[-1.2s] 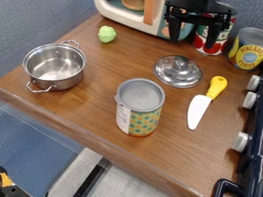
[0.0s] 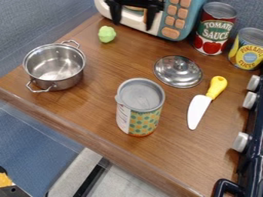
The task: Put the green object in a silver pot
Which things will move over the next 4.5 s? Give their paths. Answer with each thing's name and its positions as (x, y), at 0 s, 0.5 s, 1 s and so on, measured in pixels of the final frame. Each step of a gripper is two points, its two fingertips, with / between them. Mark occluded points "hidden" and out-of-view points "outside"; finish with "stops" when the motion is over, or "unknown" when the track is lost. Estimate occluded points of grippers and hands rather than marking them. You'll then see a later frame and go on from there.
green toy broccoli: (107, 34) (110, 33) (111, 32) (110, 30) (109, 26) (86, 17) (65, 32) (64, 43) (62, 54) (60, 66)
black robot gripper: (116, 24)/(148, 30) (105, 28)/(133, 34) (99, 32)/(123, 37) (100, 35)/(118, 38) (99, 32)/(117, 35) (75, 25)/(97, 29) (54, 43)/(78, 45) (48, 50)/(76, 51) (42, 57)/(74, 57) (35, 64)/(72, 63)

